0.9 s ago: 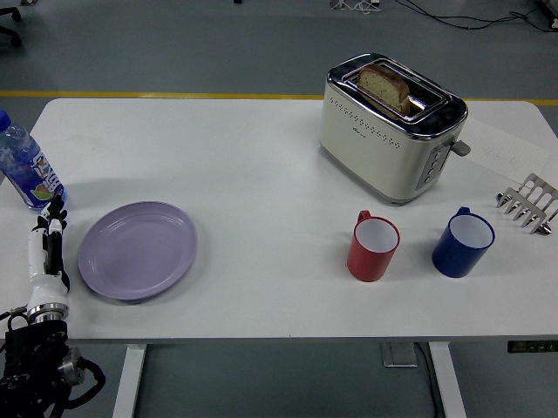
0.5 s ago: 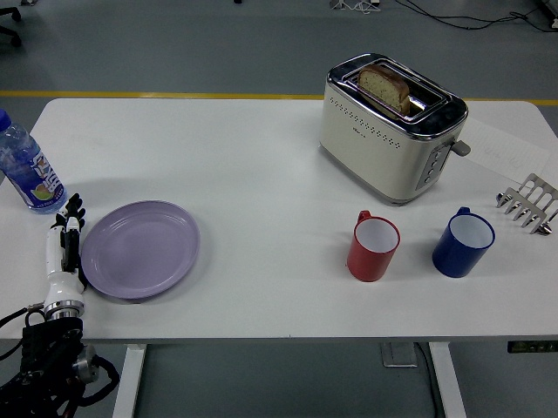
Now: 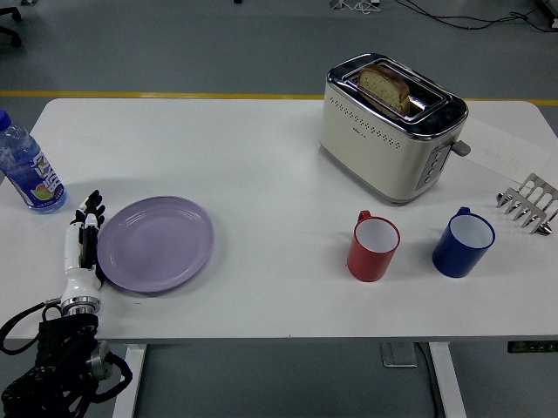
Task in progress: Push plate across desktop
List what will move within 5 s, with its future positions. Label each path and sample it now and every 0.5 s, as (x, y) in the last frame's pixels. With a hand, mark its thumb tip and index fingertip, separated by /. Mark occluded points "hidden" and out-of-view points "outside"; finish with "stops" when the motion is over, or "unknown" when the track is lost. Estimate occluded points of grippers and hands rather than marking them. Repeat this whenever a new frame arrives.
purple plate: (155, 245) (173, 239) (194, 238) (218, 239) (251, 245) (278, 252) (287, 255) stops
black and white robot hand: (92, 202)/(97, 191) (112, 200)/(118, 189) (134, 201)/(140, 190) (160, 200)/(167, 189) (194, 199)/(203, 188) (225, 203)/(236, 192) (234, 201)/(246, 191) (198, 188)/(214, 177) (94, 156)/(123, 152) (28, 177)/(65, 167) (11, 178)/(42, 171)

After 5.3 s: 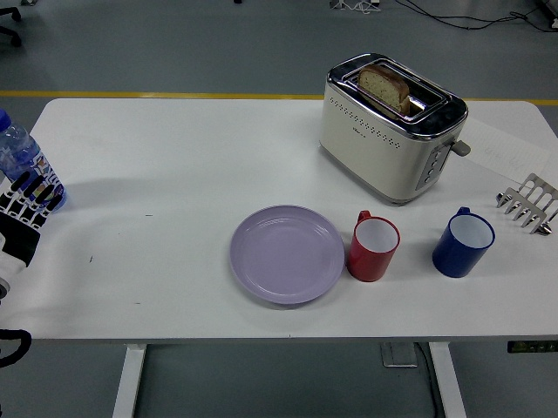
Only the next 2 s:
black and white robot hand: (1, 179)/(28, 173) (1, 182)/(29, 175) (1, 188)/(31, 179) (5, 193)/(36, 184) (13, 194)/(44, 185)

